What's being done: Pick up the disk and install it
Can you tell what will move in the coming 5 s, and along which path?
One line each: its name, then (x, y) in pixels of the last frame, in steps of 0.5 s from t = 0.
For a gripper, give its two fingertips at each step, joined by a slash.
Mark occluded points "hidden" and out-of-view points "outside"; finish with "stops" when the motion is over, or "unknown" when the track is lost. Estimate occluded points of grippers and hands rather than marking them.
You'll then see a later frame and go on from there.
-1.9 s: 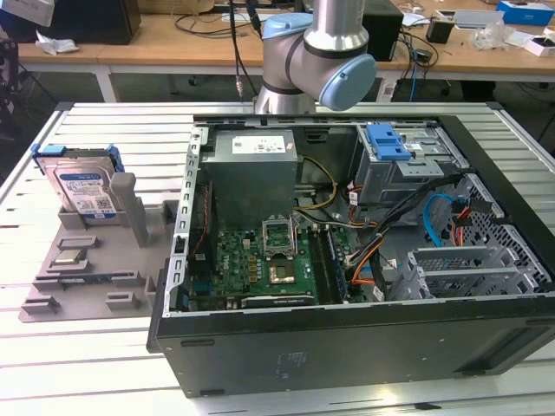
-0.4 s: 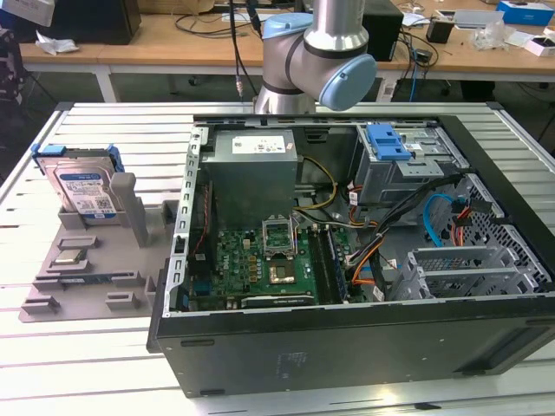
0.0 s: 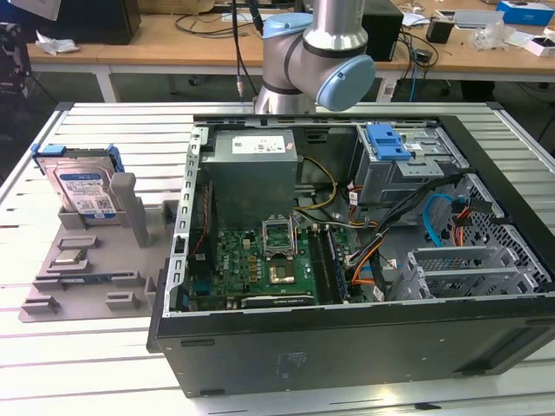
gripper: (27, 114)/(9, 133) (30, 110)/(13, 128) (34, 107)/(17, 124) (37, 107)/(21, 124) (39, 108)/(23, 125) (44, 113)/(29, 130) (63, 141)/(53, 158) (67, 149)/(59, 166) (71, 156)/(63, 173) (74, 160)/(68, 177) (76, 161)/(69, 178)

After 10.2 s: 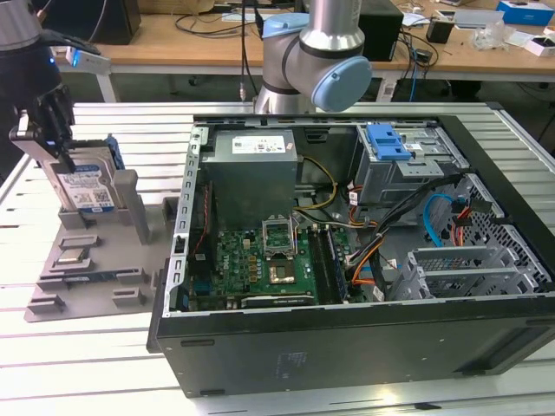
hard drive in blue caddy: (83, 179) (82, 175) (81, 172) (79, 167) (77, 163) (75, 158) (73, 153) (71, 147) (69, 141) (66, 136) (64, 130)
gripper: (70, 158)/(65, 170) (68, 153)/(63, 165) (67, 150)/(62, 162) (64, 144)/(59, 156) (62, 138)/(56, 150) (60, 133)/(54, 145) (57, 128)/(51, 139) (55, 121)/(49, 133) (52, 115)/(46, 127) (49, 109)/(43, 120) (46, 101)/(39, 112)

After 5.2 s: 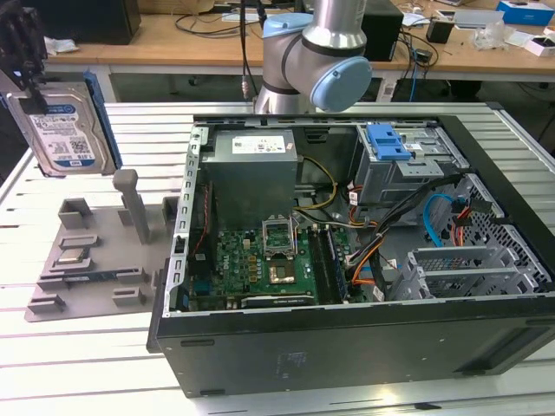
hard drive in blue caddy: (63, 127) (60, 120) (57, 113) (54, 103) (50, 94) (46, 84) (42, 75) (36, 58) (30, 44) (26, 33) (22, 23)
gripper: (44, 98)/(38, 110) (41, 91)/(34, 102) (37, 82)/(30, 93) (34, 74)/(26, 84) (29, 63)/(21, 74) (24, 52)/(16, 63) (19, 39)/(10, 49) (13, 26)/(3, 35) (5, 8)/outside outside outside

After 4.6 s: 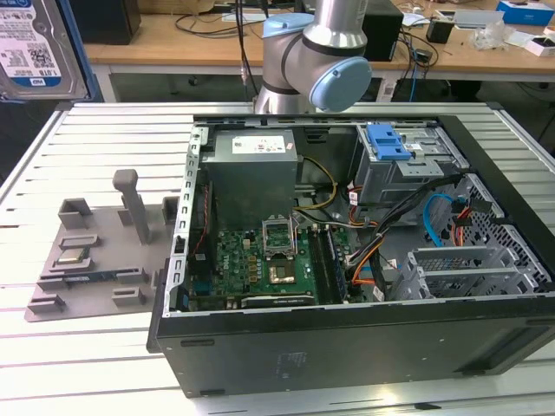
hard drive in blue caddy: (25, 31) (21, 21) (19, 17) (19, 17) (29, 17) (39, 17) (47, 17) (55, 17) (65, 17) (76, 17) (86, 17)

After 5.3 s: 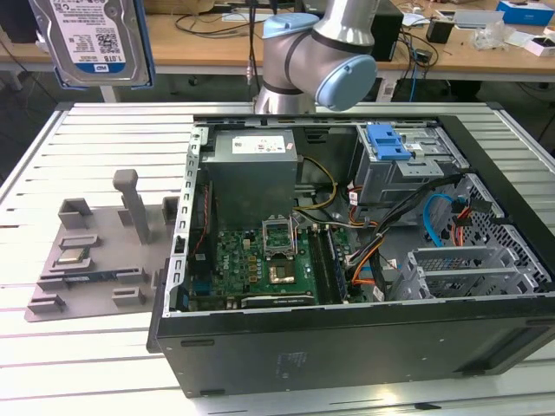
hard drive in blue caddy: (92, 17) (107, 17) (122, 17) (137, 17) (151, 17) (165, 17) (179, 17) (192, 17) (204, 17) (216, 17) (230, 17)

